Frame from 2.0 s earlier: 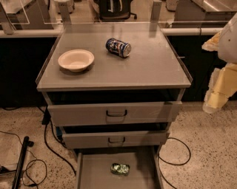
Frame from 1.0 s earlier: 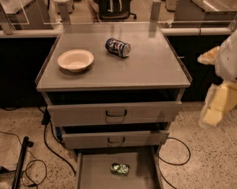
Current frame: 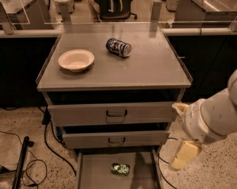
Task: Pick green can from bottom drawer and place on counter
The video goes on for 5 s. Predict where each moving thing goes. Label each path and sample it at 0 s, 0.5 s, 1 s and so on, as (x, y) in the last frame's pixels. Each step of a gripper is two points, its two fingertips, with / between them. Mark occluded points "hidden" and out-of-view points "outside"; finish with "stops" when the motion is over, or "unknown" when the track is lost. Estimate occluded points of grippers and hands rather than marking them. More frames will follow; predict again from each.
robot gripper with yellow fingers: (173, 106)/(173, 168) (168, 113)/(164, 170) (169, 113)/(164, 170) (164, 118)/(159, 173) (158, 127)/(153, 178) (153, 135)/(148, 183) (147, 142)/(144, 188) (148, 144)/(142, 187) (149, 146)/(140, 186) (147, 147)/(140, 186) (146, 147)/(139, 185)

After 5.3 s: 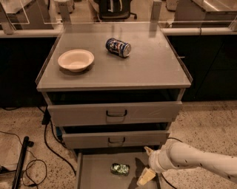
robot gripper with yellow fingers: (145, 147)/(139, 184) (144, 150)/(138, 185) (143, 152)/(137, 186) (140, 154)/(134, 186) (134, 154)/(129, 184) (132, 155)/(127, 184) (130, 156)/(125, 184) (128, 157)/(123, 184) (125, 159)/(121, 186) (122, 163)/(119, 183) (121, 166)/(119, 179)

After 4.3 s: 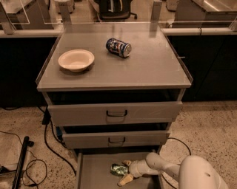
green can: (120, 170) (118, 172) (118, 172) (122, 172) (126, 171) (130, 170) (133, 165) (138, 157) (142, 154) (146, 156) (154, 151)
robot gripper with yellow fingers: (123, 162)/(119, 184) (121, 165)/(119, 180) (121, 166)/(119, 179) (125, 165)/(123, 178) (128, 164)/(127, 178) (132, 163)/(131, 178) (135, 157)/(134, 173) (139, 149)/(139, 164) (143, 146)/(142, 163) (148, 147)/(146, 165) (157, 142)/(154, 162)

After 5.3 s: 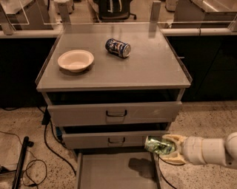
green can: (160, 146) (166, 127) (167, 113) (166, 101) (164, 90) (166, 77) (166, 73) (156, 66) (153, 62) (149, 58) (147, 60)
robot gripper with yellow fingers: (163, 137)/(160, 157) (169, 117)/(167, 139) (170, 102)/(168, 125) (169, 91)/(166, 113) (167, 79)/(164, 101) (170, 67)/(165, 88) (171, 63)/(165, 84) (162, 56)/(156, 75) (159, 53)/(152, 70) (156, 50)/(148, 65) (154, 52)/(146, 66)

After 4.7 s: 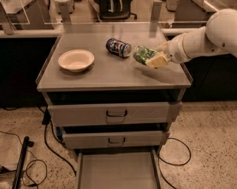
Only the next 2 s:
green can: (148, 57) (146, 62) (145, 64) stops
robot gripper with yellow fingers: (156, 49)/(147, 64) (153, 54)/(145, 68) (152, 56)/(144, 70) stops

